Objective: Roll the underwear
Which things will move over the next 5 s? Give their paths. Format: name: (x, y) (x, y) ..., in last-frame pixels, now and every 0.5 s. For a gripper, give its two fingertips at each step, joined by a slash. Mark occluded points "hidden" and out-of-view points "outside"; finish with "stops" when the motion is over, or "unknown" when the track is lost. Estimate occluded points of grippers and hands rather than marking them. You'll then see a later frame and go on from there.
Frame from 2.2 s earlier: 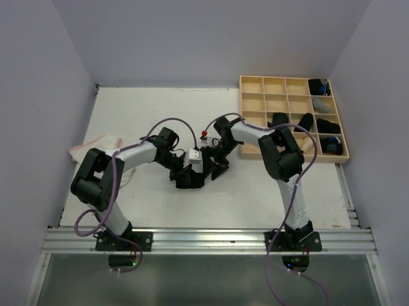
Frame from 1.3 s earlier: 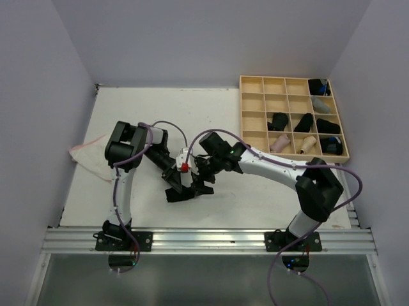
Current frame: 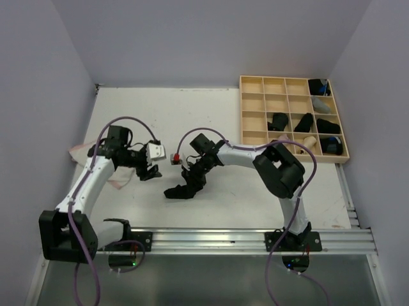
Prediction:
black underwear: (181, 191) (182, 191) (187, 189) (190, 184) (190, 188) (190, 190) (190, 191) (192, 193) (214, 169) (244, 120) (251, 119)
robot's left gripper: (160, 160)/(162, 174) (175, 183)/(173, 200) (178, 189)/(178, 190) (183, 187)/(183, 188) (185, 188)/(185, 189) (185, 191)/(185, 192) (185, 192)/(185, 193) (181, 185)/(182, 190) (156, 103)/(170, 122) (145, 81)/(167, 95) (147, 93)/(168, 105)
robot's right gripper: (188, 194)/(188, 192) (188, 194)/(188, 192) (193, 190)/(195, 186) (216, 155)/(219, 146) (205, 193)/(203, 182) (196, 194)/(194, 177) (193, 197)/(191, 183) (191, 194)/(190, 189) (210, 174)/(211, 168) (249, 123)/(254, 120) (251, 124)/(255, 123)

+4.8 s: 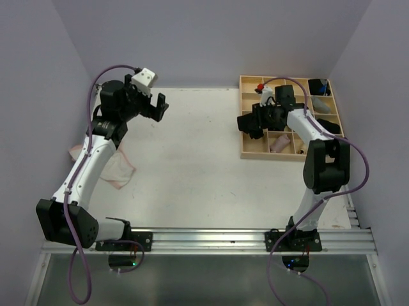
black underwear: (249, 124) (255, 110) (253, 122) stops
white underwear with pink trim: (104, 160) (104, 160) (104, 160) (104, 160) (104, 160) (104, 160) (104, 160) (109, 159) (147, 149) (165, 144) (165, 143)
robot's left gripper: (147, 91)/(168, 104) (146, 94)/(166, 106) (144, 95)/(165, 107) (144, 96)/(165, 108) (146, 100)/(166, 111) (146, 101)/(166, 113) (131, 112)/(148, 118) (119, 160)/(124, 162) (174, 145)/(180, 147) (140, 115)/(150, 119) (129, 144)/(133, 144)
robot's right gripper: (249, 128)/(254, 126) (257, 114)/(262, 111) (251, 122)/(255, 117) (250, 124)/(253, 120) (251, 125)/(256, 121) (252, 126)/(260, 120) (250, 106)/(264, 95) (227, 143)/(237, 134) (227, 143)/(234, 138) (212, 161)/(213, 158) (198, 168)/(199, 166)

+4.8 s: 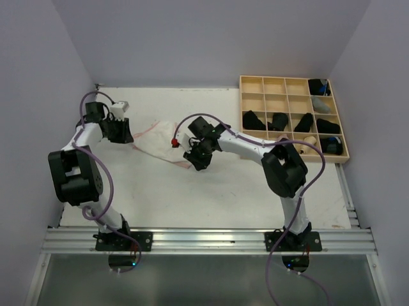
white underwear with pink trim: (165, 143) (165, 143) (165, 143) (163, 142) (163, 142) (165, 144) (165, 143) (168, 141) (173, 142) (168, 131) (161, 143)
robot's left gripper: (128, 139)/(133, 140) (131, 148)/(135, 148) (132, 146)/(136, 146) (134, 145)/(135, 145) (134, 145)/(136, 145) (135, 145)/(135, 145) (136, 140)/(136, 140) (133, 120)/(133, 120) (145, 152)/(145, 152) (138, 112)/(138, 112) (149, 169)/(149, 169)
robot's right gripper: (198, 169)/(198, 166) (196, 166)/(197, 163) (195, 171)/(196, 166) (191, 172)/(191, 167) (186, 171)/(186, 166) (188, 168)/(188, 168) (195, 157)/(195, 157) (198, 135)/(198, 135) (203, 148)/(203, 148) (209, 128)/(209, 128) (204, 161)/(204, 160)

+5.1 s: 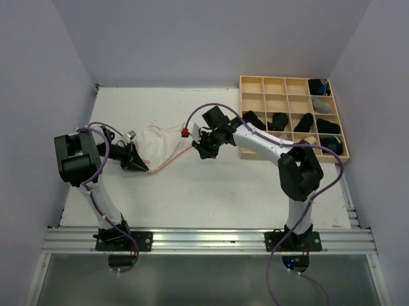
white underwear with pink trim: (160, 146) (160, 147) (170, 149) (177, 159) (180, 162) (181, 161) (182, 159) (184, 158) (186, 156) (189, 157) (193, 158)
robot's left gripper: (148, 169)/(148, 169) (145, 169)/(145, 169) (142, 170)/(142, 170) (143, 164)/(143, 164) (146, 168)/(147, 167) (146, 168)/(147, 168) (146, 169)/(146, 169) (146, 170)/(146, 170) (140, 144)/(145, 148) (140, 138)/(142, 144) (152, 162)/(151, 168)
robot's right gripper: (202, 158)/(202, 157) (173, 142)/(176, 138) (183, 150)/(184, 149) (178, 151)/(181, 148) (170, 151)/(176, 144) (175, 145)/(178, 140) (181, 139)/(181, 139) (187, 136)/(189, 133) (202, 134)/(206, 127) (202, 176)/(203, 175) (221, 182)/(221, 175)

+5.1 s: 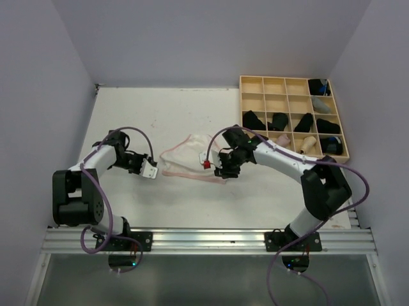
white underwear with pink trim: (194, 159) (196, 158) (195, 156) (193, 152) (192, 149) (191, 150) (192, 154) (191, 154) (193, 165) (196, 175) (197, 175)
robot's left gripper: (153, 164)/(152, 170) (163, 172)/(160, 179) (164, 165)/(161, 173) (169, 166)/(168, 168) (171, 152)/(171, 152) (165, 170)/(165, 170) (165, 129)/(169, 132) (154, 127)/(160, 130) (165, 152)/(168, 154) (154, 148)/(159, 149) (173, 142)/(177, 142)
robot's right gripper: (223, 178)/(221, 170) (233, 188)/(227, 179) (224, 181)/(222, 179) (223, 183)/(223, 183) (217, 161)/(217, 160) (226, 173)/(226, 173) (218, 139)/(219, 137) (214, 133)/(215, 131) (211, 159)/(211, 159) (206, 168)/(207, 166) (196, 142)/(200, 141)

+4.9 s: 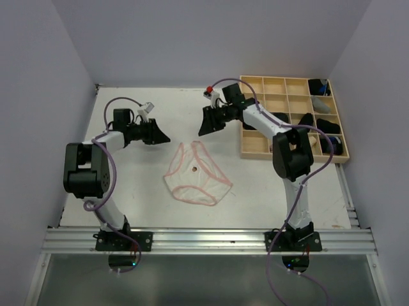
white underwear with pink trim: (197, 175) (197, 175) (197, 176) (197, 174) (198, 169) (197, 168) (196, 168) (196, 168) (196, 168) (198, 165) (199, 164)
robot's left gripper: (167, 139)/(170, 139) (179, 150)/(184, 148) (178, 153)/(184, 149) (177, 153)/(183, 149) (174, 152)/(181, 148) (172, 152)/(179, 148) stops
robot's right gripper: (199, 135)/(202, 133) (192, 143)/(197, 143) (193, 148)/(198, 148) (191, 145)/(193, 145) (199, 139)/(199, 139) (196, 140)/(199, 140) (202, 148)/(205, 147) (199, 159)/(203, 157) (203, 163)/(203, 163) (210, 158)/(210, 158) (214, 157)/(215, 157)

